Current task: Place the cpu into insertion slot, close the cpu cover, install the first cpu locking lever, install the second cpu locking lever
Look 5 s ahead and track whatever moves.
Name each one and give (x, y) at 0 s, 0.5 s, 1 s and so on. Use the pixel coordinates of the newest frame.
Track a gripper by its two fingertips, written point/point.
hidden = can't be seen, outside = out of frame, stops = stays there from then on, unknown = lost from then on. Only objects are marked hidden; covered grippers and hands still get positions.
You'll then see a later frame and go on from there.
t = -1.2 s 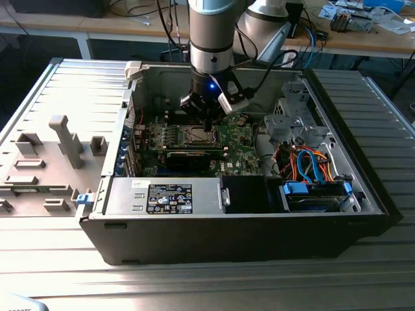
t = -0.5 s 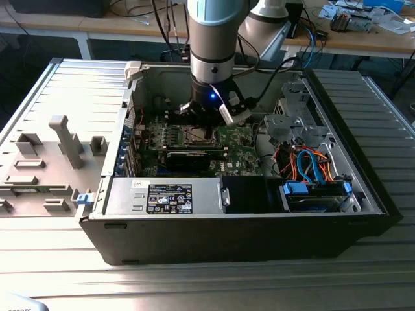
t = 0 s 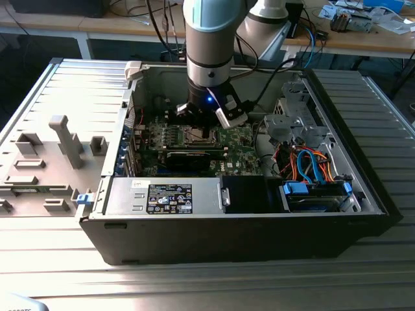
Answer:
gripper: (205, 135)/(205, 135) (197, 135)/(197, 135) (190, 136)/(190, 136) (186, 139)/(186, 139) (180, 144)/(180, 144) (180, 144)/(179, 144) (180, 144)/(180, 144) (180, 144)/(180, 144) (180, 144)/(180, 144) (183, 146)/(183, 146) (187, 145)/(187, 145)

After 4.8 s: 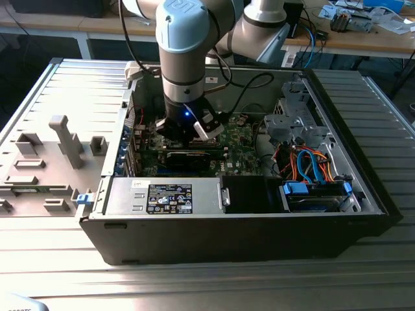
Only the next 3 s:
gripper: (186, 146)/(185, 146) (189, 143)/(189, 143) (194, 138)/(194, 138) (197, 136)/(197, 136) (199, 134)/(199, 134) (200, 130)/(199, 130) (200, 128)/(200, 128)

